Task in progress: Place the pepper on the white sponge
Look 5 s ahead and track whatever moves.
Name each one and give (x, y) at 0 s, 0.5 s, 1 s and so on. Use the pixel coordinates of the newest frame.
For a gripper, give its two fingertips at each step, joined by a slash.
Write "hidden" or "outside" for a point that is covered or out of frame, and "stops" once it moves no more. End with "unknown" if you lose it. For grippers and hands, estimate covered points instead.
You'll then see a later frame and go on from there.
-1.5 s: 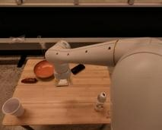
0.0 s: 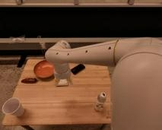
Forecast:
robot's right gripper: (57, 85)/(73, 84) (57, 85)/(73, 84) (54, 83)/(69, 80) (41, 78)/(56, 73) (28, 76)/(41, 69) (22, 81)/(32, 72) (17, 82)/(27, 73) (18, 82)/(27, 73) (21, 84)/(29, 75) (24, 87)/(32, 78) (26, 86)/(32, 80)

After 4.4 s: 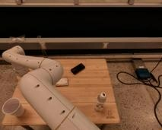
dark red pepper: hidden hidden (28, 81) (31, 79) (41, 77) (49, 77) (53, 77) (58, 78) (61, 79) stops
robot's right gripper: (23, 86)/(31, 77) (26, 87)/(32, 79) (29, 82)/(30, 80) (32, 80)/(33, 80) (42, 78)/(43, 77) (50, 78)/(50, 77) (54, 78)/(55, 78) (57, 78)/(58, 78) (58, 80)/(61, 78) (56, 83)/(65, 76) (55, 84)/(66, 75)

